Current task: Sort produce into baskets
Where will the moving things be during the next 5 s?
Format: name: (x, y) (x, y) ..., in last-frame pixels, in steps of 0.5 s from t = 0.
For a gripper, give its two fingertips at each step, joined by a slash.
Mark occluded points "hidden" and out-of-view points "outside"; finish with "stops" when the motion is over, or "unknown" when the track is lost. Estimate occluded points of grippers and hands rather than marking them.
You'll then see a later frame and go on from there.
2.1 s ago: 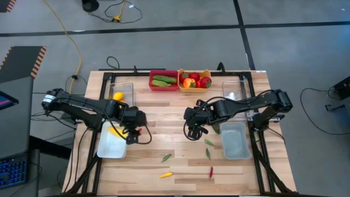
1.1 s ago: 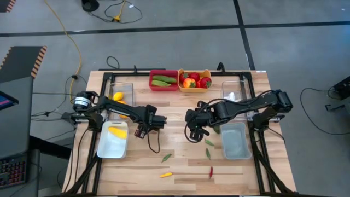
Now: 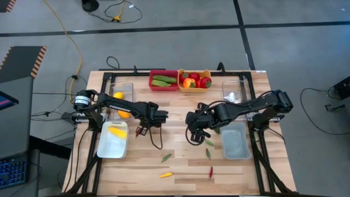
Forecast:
robot's left gripper: (150, 119)/(148, 122) (144, 120)/(142, 123) (145, 120)/(143, 123) (144, 121)/(141, 124) (142, 121)/(141, 123) (145, 122)/(145, 122) (175, 122)/(175, 123) (195, 117)/(195, 118) (196, 121)/(196, 122) stops
robot's right gripper: (190, 129)/(192, 120) (190, 129)/(192, 120) (190, 129)/(192, 120) (190, 129)/(192, 120) (190, 129)/(192, 120) (201, 123)/(203, 114) (202, 126)/(205, 118) (191, 128)/(193, 120) (189, 124)/(192, 117) (189, 123)/(190, 120) (190, 122)/(190, 121)

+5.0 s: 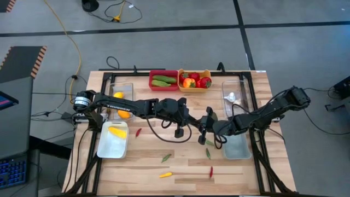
robot's left gripper: (196, 121)/(196, 122) (196, 118)/(195, 124) (188, 121)/(187, 127) (172, 124)/(171, 130) (151, 127)/(151, 132) (137, 131)/(138, 137) (137, 131)/(139, 136) (139, 133)/(141, 138) (143, 132)/(143, 137) (142, 127)/(142, 131) (142, 128)/(142, 132)
robot's right gripper: (190, 122)/(190, 121) (196, 124)/(196, 123) (222, 134)/(222, 133) (234, 139)/(235, 139) (234, 143)/(236, 140) stops

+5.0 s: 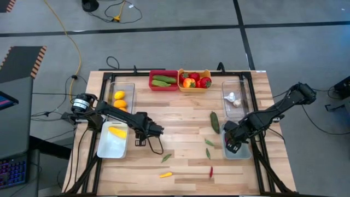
red chili pepper: hidden hidden (136, 134) (136, 134) (135, 134) (135, 134) (135, 134) hidden hidden (198, 124) (198, 124)
robot's left gripper: (142, 128)/(142, 132) (140, 129)/(140, 133) (143, 133)/(143, 134) (143, 136)/(143, 137) (142, 130)/(141, 134) (140, 131)/(139, 135) (142, 133)/(142, 133) (170, 130)/(170, 130) (196, 126)/(196, 126) (201, 123)/(201, 123) (201, 123)/(201, 123)
robot's right gripper: (232, 144)/(234, 140) (232, 144)/(234, 140) (232, 143)/(234, 140) (231, 143)/(233, 140) (231, 143)/(233, 140) (231, 143)/(233, 140) (224, 145)/(225, 142) (207, 139)/(208, 134) (202, 133)/(203, 129) (195, 128)/(196, 123) (195, 126)/(195, 124)

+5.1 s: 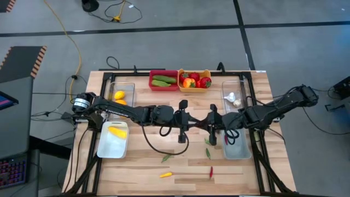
red chili pepper: (226, 140) hidden (226, 140) (226, 144) (227, 149) (226, 150) (226, 151) (226, 151) hidden hidden hidden
red chili pepper: (198, 124) (212, 131) hidden hidden (229, 137) (228, 136) hidden hidden hidden hidden hidden
robot's left gripper: (201, 123)/(201, 124) (198, 122)/(198, 128) (186, 126)/(186, 132) (176, 136)/(175, 141) (168, 148)/(168, 153) (169, 152)/(170, 157) (167, 155)/(168, 160) (167, 156)/(167, 157) (181, 146)/(181, 147) (203, 134)/(203, 134) (208, 133)/(208, 133)
robot's right gripper: (195, 125)/(195, 124) (205, 135)/(205, 133) (229, 138)/(230, 137) (230, 139)/(231, 138) (229, 141)/(232, 136) (226, 142)/(228, 138) (224, 143)/(227, 138) (223, 144)/(225, 139) (211, 144)/(211, 138) (204, 142)/(203, 135) (200, 141)/(200, 134)

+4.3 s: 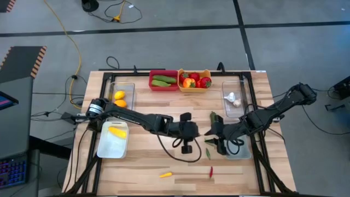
robot's left gripper: (198, 135)/(198, 136) (207, 133)/(207, 133) (209, 133)/(209, 133) (209, 132)/(209, 133) (208, 131)/(208, 134) (203, 130)/(203, 137) (196, 132)/(196, 139) (190, 145)/(187, 151) (172, 156)/(168, 162) (170, 157)/(170, 163) (165, 155)/(163, 161)
robot's right gripper: (205, 142)/(205, 135) (202, 140)/(201, 134) (200, 140)/(199, 134) (200, 139)/(200, 136) (202, 138)/(201, 136) (213, 133)/(214, 131) (231, 133)/(232, 131) (231, 135)/(233, 131) (230, 136)/(232, 131) (225, 138)/(228, 133) (224, 138)/(226, 134)

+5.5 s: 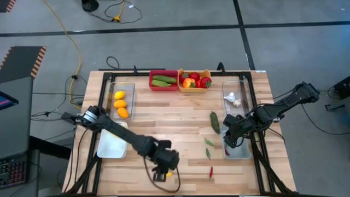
robot's left gripper: (169, 162)/(168, 169) (166, 172)/(166, 179) (169, 174)/(169, 181) (169, 170)/(169, 177) (168, 173)/(168, 176) (165, 169)/(165, 169) (146, 145)/(146, 146) (127, 137)/(127, 137) (113, 137)/(114, 138) (115, 136)/(118, 141) (129, 131)/(131, 137)
robot's right gripper: (224, 138)/(226, 134) (223, 137)/(226, 133) (221, 138)/(224, 134) (220, 140)/(223, 135) (220, 140)/(223, 135) (218, 143)/(220, 139) (211, 151)/(212, 146) (213, 157)/(212, 152) (209, 155)/(209, 150) (206, 151)/(206, 145) (203, 145)/(203, 139)

